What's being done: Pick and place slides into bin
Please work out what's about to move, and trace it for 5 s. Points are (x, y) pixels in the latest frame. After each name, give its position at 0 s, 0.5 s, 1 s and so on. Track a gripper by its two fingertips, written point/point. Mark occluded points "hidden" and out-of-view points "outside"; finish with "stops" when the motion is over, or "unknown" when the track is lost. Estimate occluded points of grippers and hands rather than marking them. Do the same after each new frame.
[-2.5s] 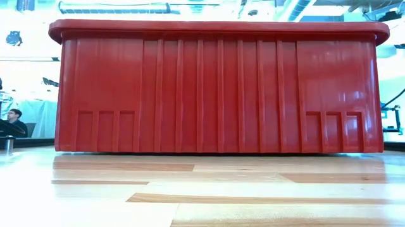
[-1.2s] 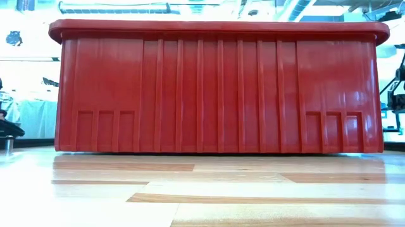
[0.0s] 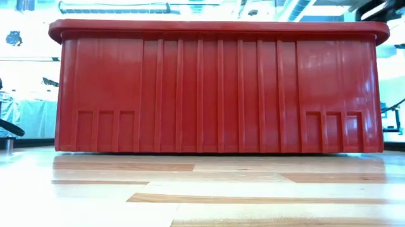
left gripper: outside outside outside outside outside outside outside outside (87, 1)/(98, 12) (87, 5)/(99, 17) (89, 11)/(100, 23)
right gripper: (363, 23)/(356, 19) (349, 29)/(337, 23) (345, 31)/(333, 24) (335, 17)/(331, 26) (331, 5)/(331, 26) (335, 0)/(333, 24) stops

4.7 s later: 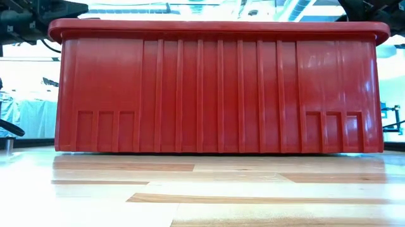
right gripper: (338, 0)/(334, 24) (337, 0)/(333, 24) (321, 16)/(318, 23) (318, 8)/(316, 15) stops

